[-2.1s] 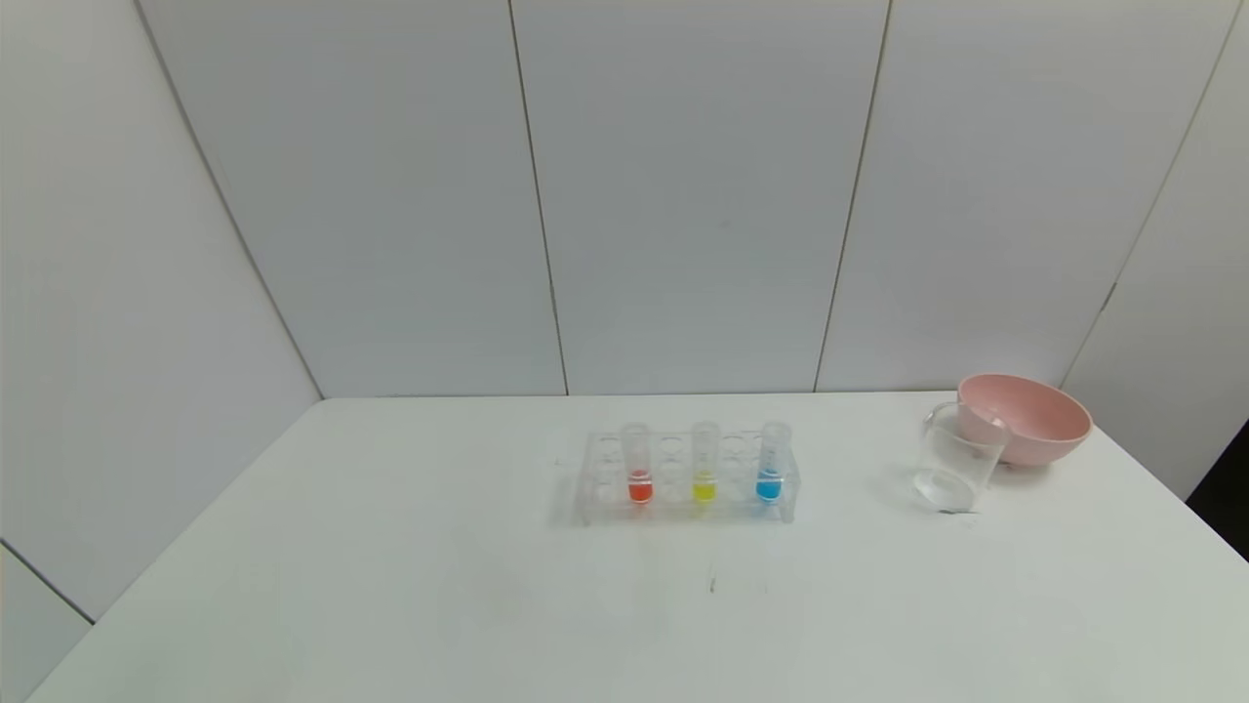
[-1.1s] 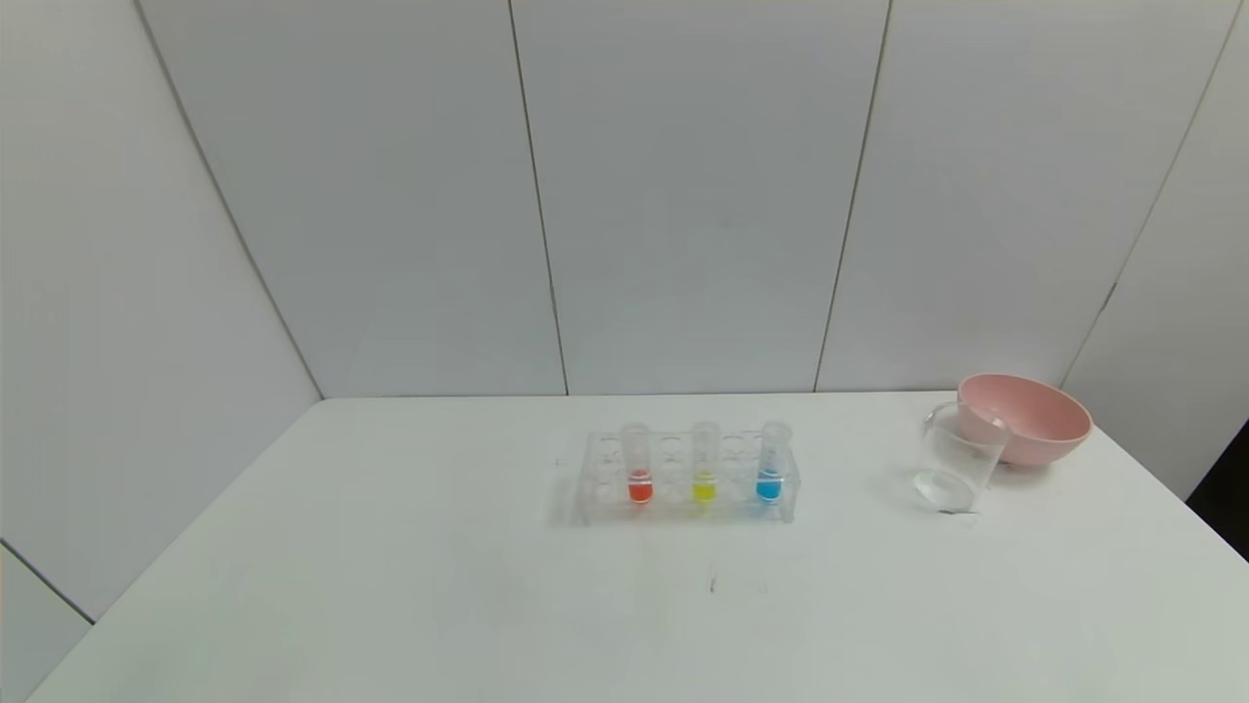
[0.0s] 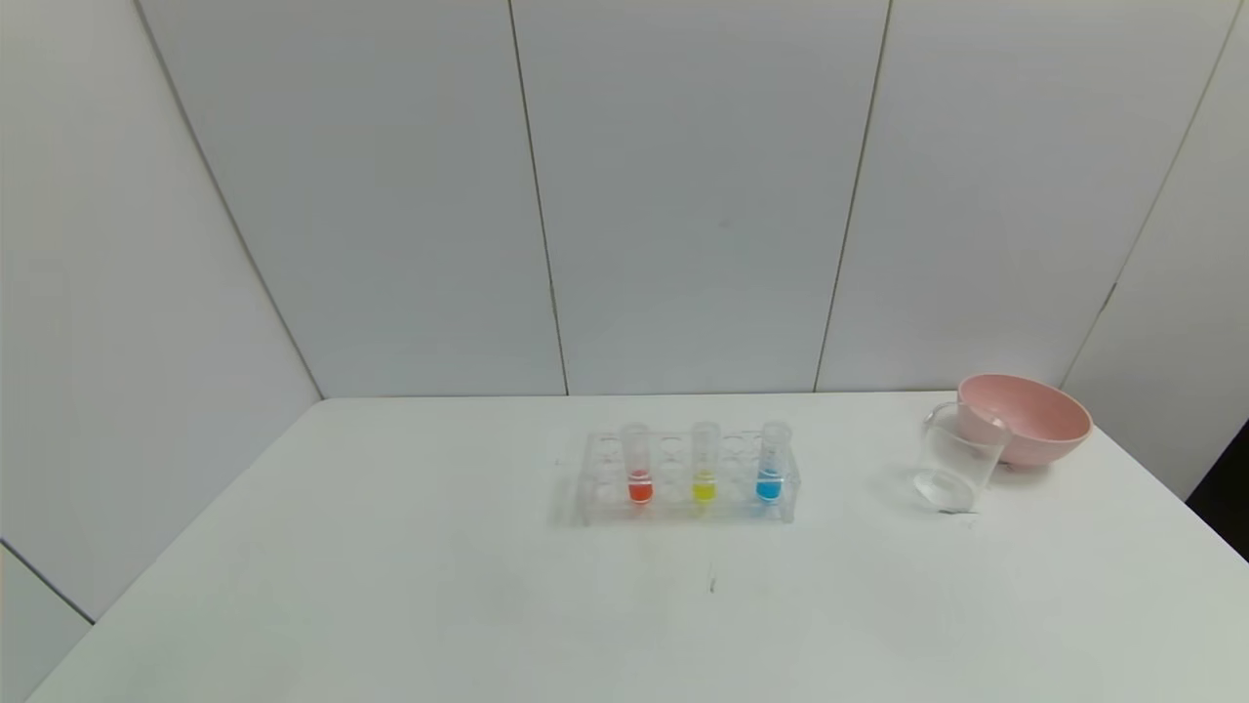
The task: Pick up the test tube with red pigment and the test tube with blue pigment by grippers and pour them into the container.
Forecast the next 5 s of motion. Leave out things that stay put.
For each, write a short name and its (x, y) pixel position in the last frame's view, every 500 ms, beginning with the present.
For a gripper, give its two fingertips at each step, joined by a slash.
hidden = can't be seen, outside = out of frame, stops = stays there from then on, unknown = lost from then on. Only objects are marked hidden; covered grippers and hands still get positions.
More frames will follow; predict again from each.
robot's right gripper: outside (1139, 515)/outside (940, 482)/(1043, 472) (757, 517)/(861, 498) (643, 528)/(748, 505) (604, 530)/(706, 506) (589, 498)/(686, 481) (590, 458)/(676, 447) (585, 451)/(668, 439) (607, 443)/(648, 437) (618, 438)/(641, 435)

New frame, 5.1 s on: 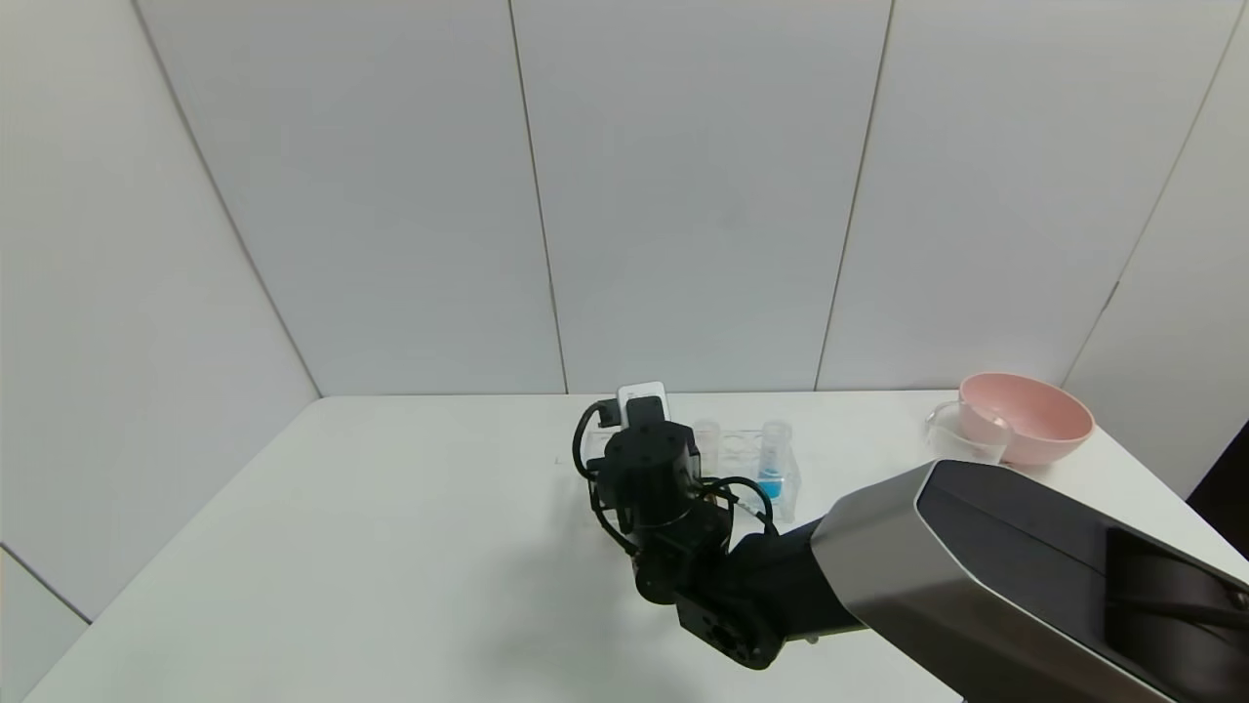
test tube with red pigment: hidden hidden hidden hidden (851, 480) (1008, 466) (1076, 445) (1070, 423) (1064, 401) (1082, 408) (1088, 403)
robot's right gripper: (617, 437)/(641, 433) (604, 398)/(631, 394) (609, 383)/(636, 379) (632, 414)/(660, 407) (761, 456)/(790, 444) (988, 441)/(1012, 430) (1081, 424)/(1105, 411) (1046, 353)/(1066, 338) (1028, 387)/(1042, 370) (1045, 408)/(1053, 387) (1070, 411)/(1073, 388)

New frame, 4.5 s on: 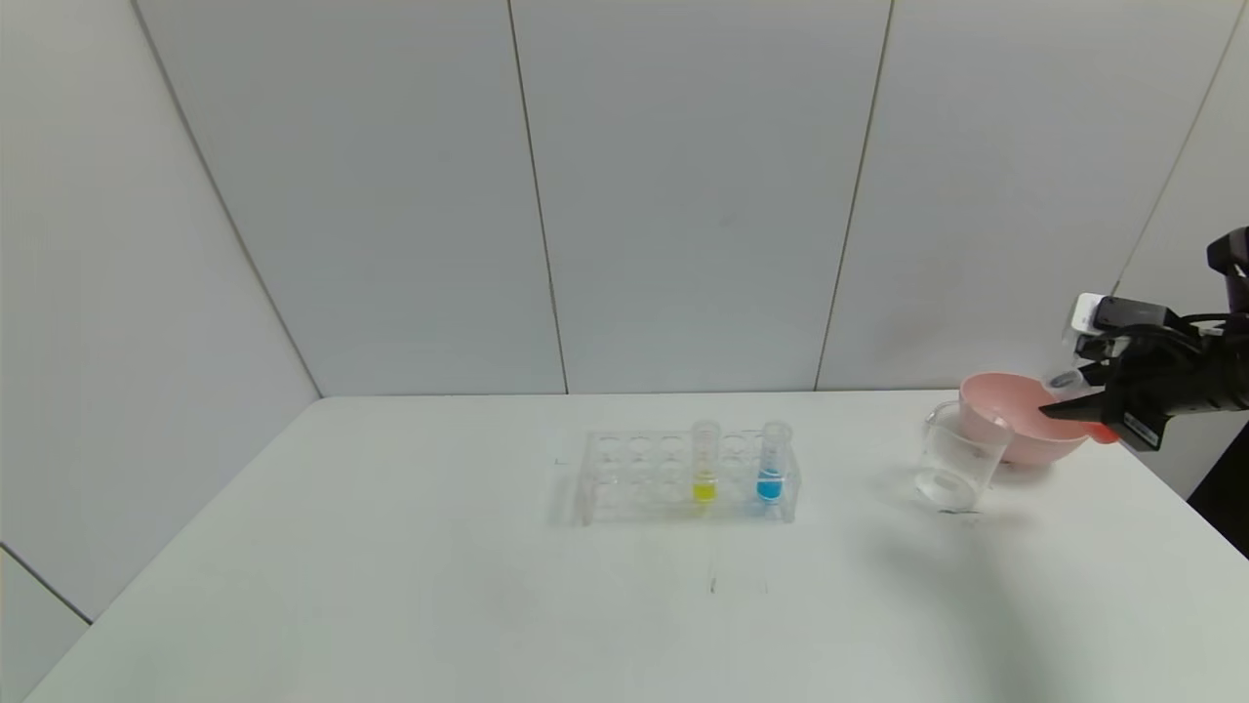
test tube with red pigment: (1083, 408) (1088, 403) (1091, 400) (1080, 399) (1068, 395) (1055, 389) (1046, 387) (1041, 384) (1038, 382) stops
robot's right gripper: (1048, 408)/(1055, 387) (1067, 410)/(1070, 387) (1049, 406)/(1052, 383) (1041, 405)/(1042, 383) (1032, 404)/(1033, 383) (1032, 398)/(1031, 376) (1029, 400)/(1026, 377) (1027, 401)/(1021, 378) (1034, 399)/(1027, 377) (1038, 394)/(1029, 371) (1039, 387)/(1027, 364)

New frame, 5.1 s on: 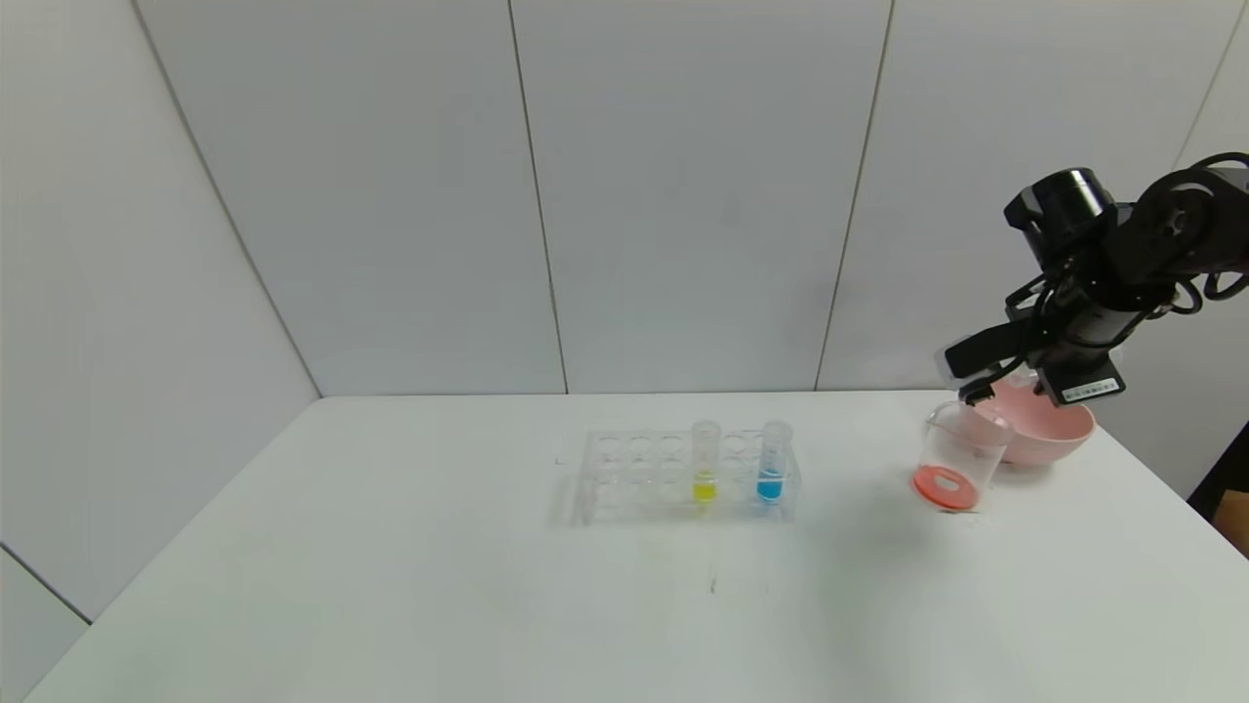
test tube with red pigment: (1030, 375) (1018, 360) (1044, 311) (1062, 274) (1087, 287) (1094, 325) (1061, 348) (1023, 357) (1008, 386) (1001, 412) (1001, 412)
robot's right gripper: (1037, 386)/(1026, 364) (986, 372)/(984, 348) (981, 319)/(989, 301) (1034, 234)/(1053, 232) (1072, 256)/(1096, 260) (1122, 275)/(1146, 280) (1055, 312)/(1076, 316) (1019, 322)/(1041, 325) (1009, 325)/(1061, 334) (1016, 355)/(1085, 367) (995, 437)/(1085, 444)

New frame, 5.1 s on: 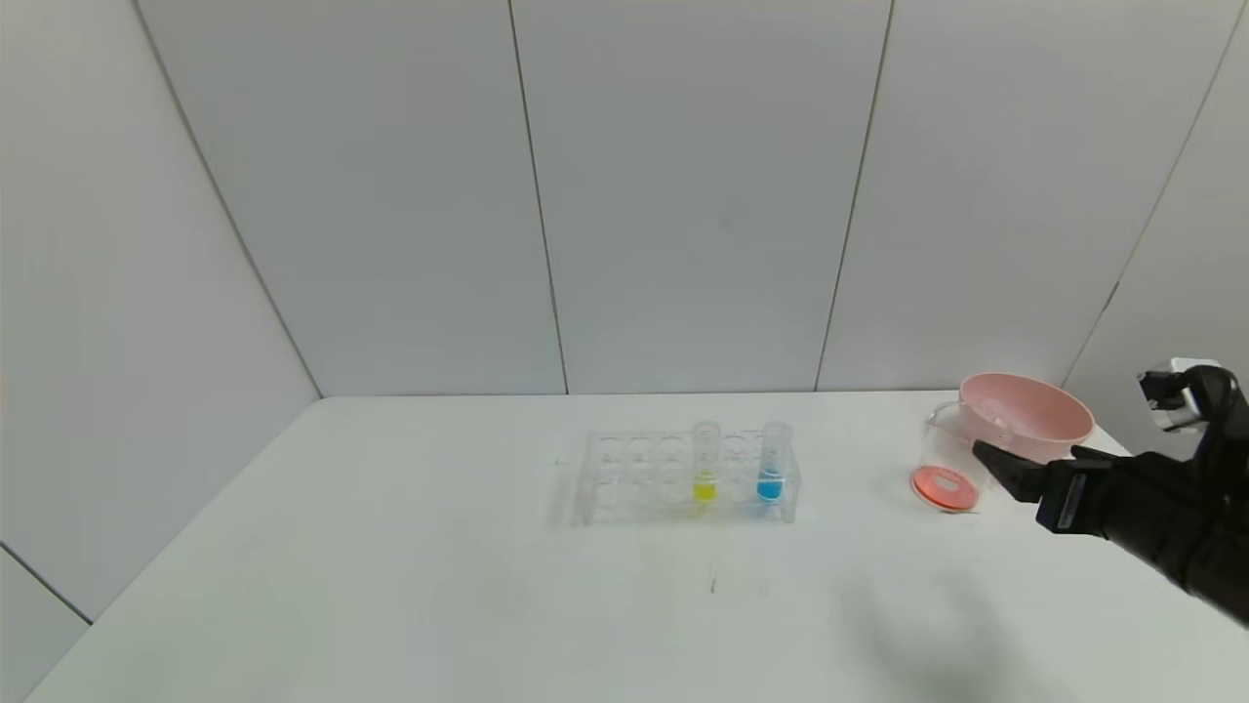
test tube with blue pigment: (773, 465) (773, 465) (773, 465) (773, 465) (773, 465) (773, 465) (773, 465) (774, 459) hidden hidden (866, 414)
robot's right gripper: (986, 446)/(1078, 451) (875, 503)/(984, 498) (768, 493)/(869, 489) (737, 462)/(826, 461) (734, 431)/(817, 431) (732, 437)/(815, 436) (748, 441)/(790, 439) (758, 439)/(780, 438) (772, 383)/(796, 381) (783, 353)/(809, 352) (823, 383)/(848, 379)

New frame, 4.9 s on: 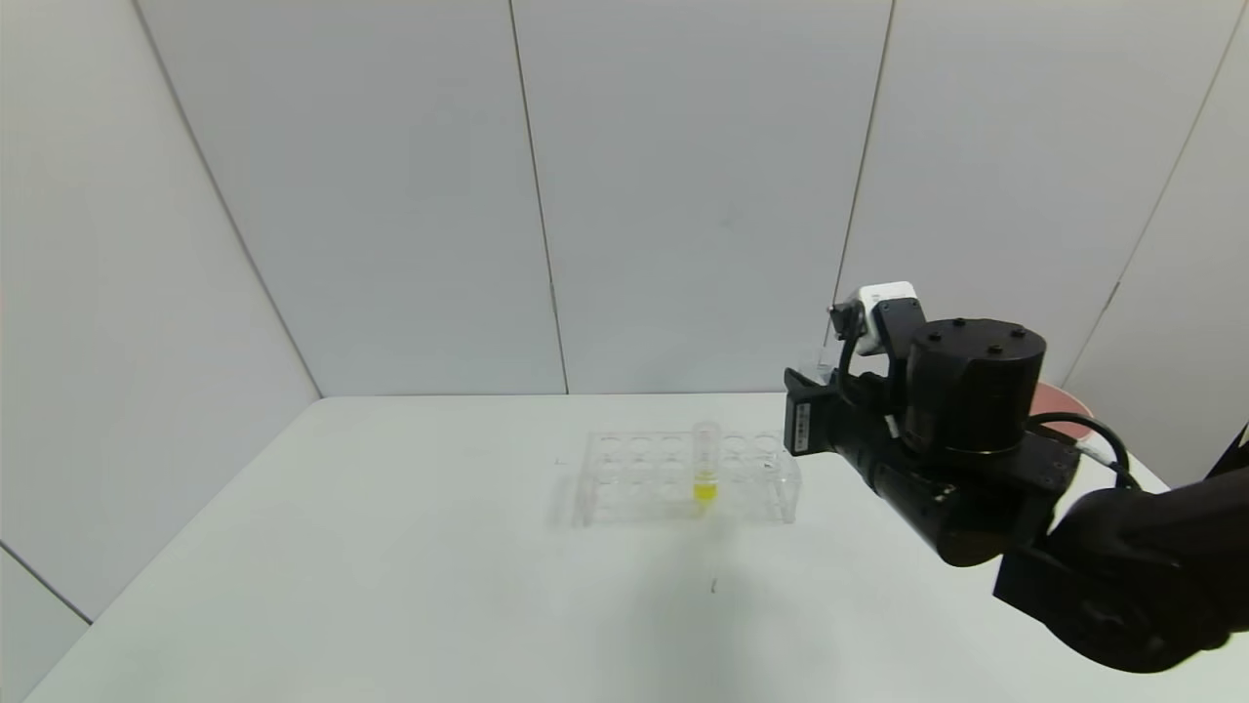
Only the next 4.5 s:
test tube with blue pigment: (827, 404) (975, 438) (1147, 440) (1173, 407) (1119, 386) (1101, 383) (1095, 385) (1079, 392) (1066, 403) (1067, 406)
robot's right gripper: (798, 370)/(824, 368) (959, 413)/(982, 408) (1177, 420)/(1197, 412) (1161, 386)/(1180, 376) (1088, 363)/(1102, 351) (1069, 369)/(1078, 353) (1061, 382)/(1065, 363) (1042, 399)/(1043, 379) (1038, 413)/(1035, 393) (1038, 415)/(1035, 394)

